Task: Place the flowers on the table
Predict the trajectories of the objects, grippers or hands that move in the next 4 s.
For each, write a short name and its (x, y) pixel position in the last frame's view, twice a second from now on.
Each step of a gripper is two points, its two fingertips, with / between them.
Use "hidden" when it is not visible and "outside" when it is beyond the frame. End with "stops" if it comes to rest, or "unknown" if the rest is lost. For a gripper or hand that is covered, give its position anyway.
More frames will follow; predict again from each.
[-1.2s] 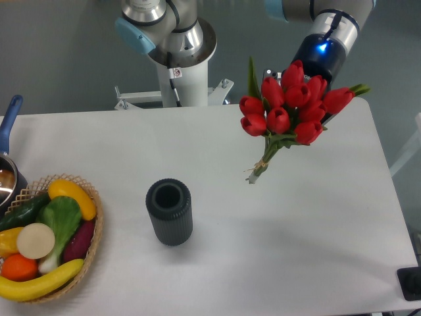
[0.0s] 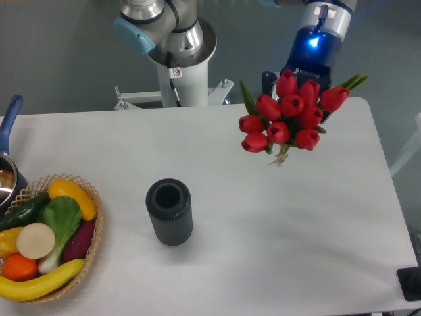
red tulip bouquet: (290, 118) (273, 156) (276, 180) (275, 192) (269, 199) (268, 203) stops
gripper: (295, 143)/(270, 136) (287, 162)/(266, 156) (294, 181)/(279, 171) (292, 190)/(279, 179) (280, 199)/(269, 187) (285, 206)/(263, 182) (311, 195)/(282, 174) (343, 137)/(308, 118) (371, 92)/(341, 71)

